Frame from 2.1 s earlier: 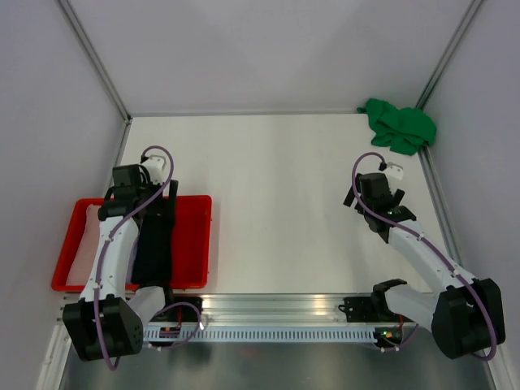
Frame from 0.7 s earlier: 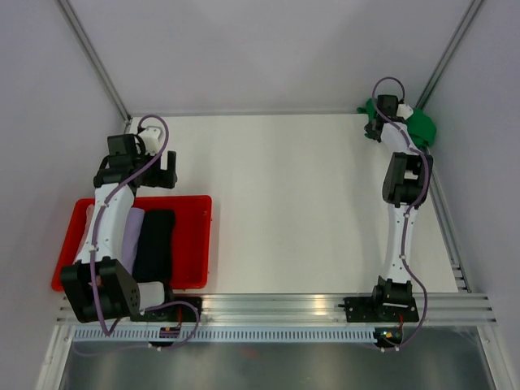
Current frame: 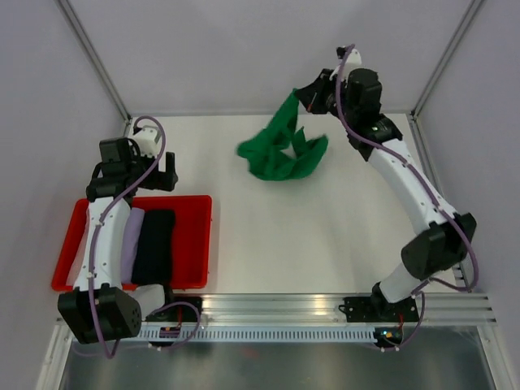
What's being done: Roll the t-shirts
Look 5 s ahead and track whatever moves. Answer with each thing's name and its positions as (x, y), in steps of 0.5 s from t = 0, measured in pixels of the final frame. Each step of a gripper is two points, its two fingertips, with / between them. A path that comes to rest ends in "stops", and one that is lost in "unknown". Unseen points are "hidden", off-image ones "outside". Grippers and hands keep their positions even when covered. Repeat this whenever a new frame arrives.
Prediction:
green t-shirt: (282, 149) (282, 183) (304, 192) (308, 193) (308, 193) (310, 182) (291, 177) (288, 180) (279, 178) (260, 170) (295, 187)
robot's left gripper: (150, 173)/(176, 178) (154, 171)/(180, 177) (262, 182)/(274, 206) (273, 209)/(280, 232) (277, 224)/(277, 224) (281, 162)/(281, 162) (280, 124)/(280, 124) (284, 132)/(284, 132) (264, 106)/(264, 106) (244, 64)/(269, 84) (269, 177)/(279, 194)
robot's right gripper: (299, 91)/(299, 91) (348, 99)/(348, 99) (363, 138)/(363, 138) (378, 149)/(378, 149) (363, 156)/(384, 168) (342, 156)/(362, 161) (307, 167)/(327, 156) (279, 158)/(297, 149) (277, 134)/(277, 134) (272, 108)/(272, 108) (334, 163)/(334, 163)

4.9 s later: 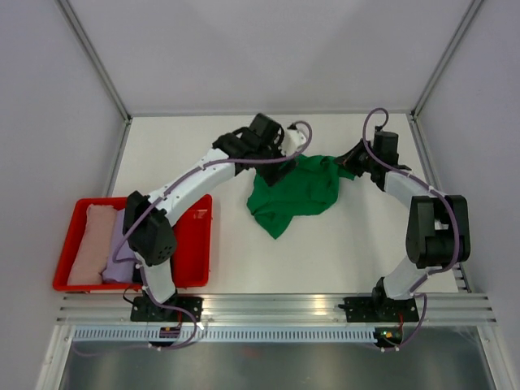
green t-shirt: (295, 187) (298, 186) (299, 183) (308, 130) (326, 155) (317, 135) (314, 156) (315, 171) (320, 172) (320, 173) (329, 166)
robot's left gripper: (270, 163)/(281, 180) (255, 211)/(265, 223) (260, 214)/(260, 214) (239, 130)/(239, 130) (243, 147)/(243, 147) (247, 135)/(247, 135) (248, 189)/(253, 203) (239, 190)/(243, 204) (243, 200)/(243, 200) (243, 203)/(243, 203) (240, 182)/(240, 182)
robot's right gripper: (335, 161)/(335, 161) (341, 164)/(341, 164) (343, 162)/(343, 162) (395, 91)/(395, 91) (387, 118)/(387, 118) (370, 97)/(370, 97) (362, 153)/(362, 153) (362, 152)/(362, 152) (403, 196)/(415, 218) (387, 185)/(398, 198) (395, 176)/(395, 176)

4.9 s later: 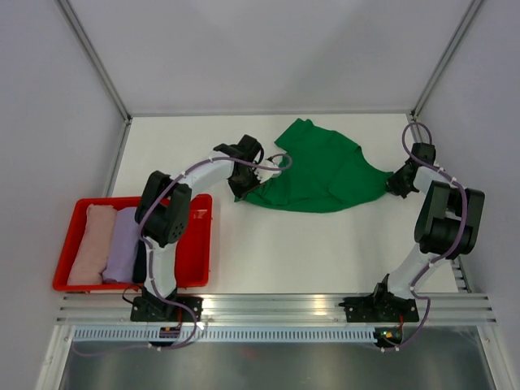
green t-shirt: (320, 173) (350, 148) (336, 167) (324, 107) (318, 125) (318, 165) (319, 179) stops
robot's left gripper: (243, 198)/(243, 198) (225, 142)/(225, 142) (208, 114)/(208, 114) (208, 61)/(208, 61) (215, 111)/(215, 111) (216, 192)/(216, 192) (222, 209)/(222, 209) (230, 210)/(230, 210) (226, 219)/(226, 219) (227, 217)/(227, 217) (229, 213)/(229, 213)
robot's right gripper: (388, 190)/(388, 190) (448, 108)/(448, 108) (451, 95)/(451, 95) (421, 48)/(421, 48) (394, 133)/(394, 133) (379, 213)/(379, 213) (385, 215)/(397, 236) (376, 161)/(385, 166) (359, 185)/(370, 187) (358, 188)/(366, 190) (352, 188)/(361, 189)

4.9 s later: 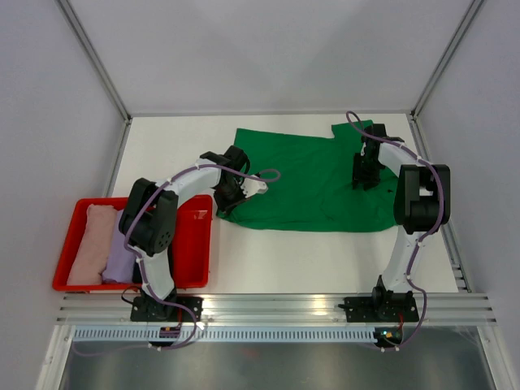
robot's left gripper: (228, 215)/(228, 215) (229, 213)/(229, 213) (229, 212)/(229, 212) (230, 211)/(230, 211) (228, 210)/(228, 210) (228, 210)/(228, 210) (229, 209)/(229, 209) (228, 209)/(228, 209) (227, 199)/(227, 199) (232, 183)/(232, 183) (233, 180)/(233, 180)
robot's right gripper: (354, 188)/(363, 189) (357, 188)/(358, 189) (358, 189)/(360, 189) (355, 187)/(360, 187) (355, 181)/(366, 181) (354, 182)/(361, 182) (357, 188)/(362, 188) (363, 186)/(363, 186) (386, 169)/(386, 169) (391, 153)/(391, 153) (395, 154)/(395, 154)

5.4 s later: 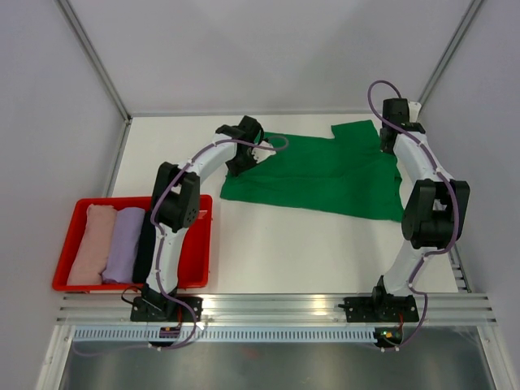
green t-shirt: (323, 172) (323, 172) (323, 172) (323, 172) (323, 173) (326, 188) stops
robot's left gripper: (235, 175)/(235, 175) (229, 166)/(236, 176) (222, 169)/(233, 182) (229, 195)/(236, 211) (230, 201)/(230, 201) (233, 226)/(233, 226) (240, 187)/(245, 197) (234, 196)/(239, 200) (234, 199)/(239, 202) stops
robot's right gripper: (397, 153)/(397, 153) (392, 150)/(392, 150) (383, 151)/(403, 157) (390, 212)/(405, 225) (398, 214)/(398, 214) (411, 223)/(411, 223) (412, 186)/(426, 197) (348, 182)/(354, 182) (350, 184)/(360, 186) (357, 192)/(361, 193) (358, 193)/(360, 193)

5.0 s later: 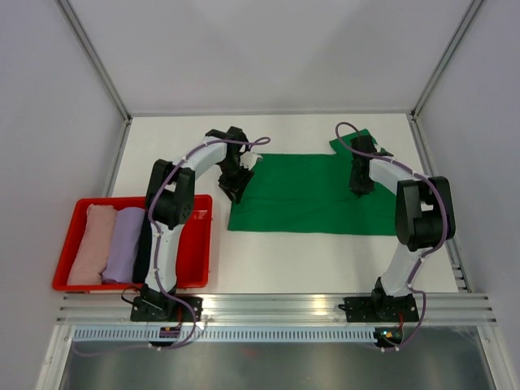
robot's left gripper: (234, 200)/(239, 203) (234, 200)/(239, 203) (233, 202)/(239, 205) (233, 202)/(239, 205) (232, 201)/(238, 205) (232, 201)/(238, 205) (235, 188)/(242, 192) (230, 144)/(245, 150) (227, 157)/(244, 161) (236, 156)/(246, 157) (241, 159)/(241, 159)
robot's right gripper: (358, 193)/(360, 193) (359, 191)/(360, 191) (353, 192)/(353, 192) (350, 189)/(350, 189) (346, 188)/(348, 188) (335, 175)/(353, 175) (369, 185)/(369, 185) (374, 140)/(376, 141) (370, 133)/(383, 143) (368, 132)/(377, 140) (365, 137)/(365, 137)

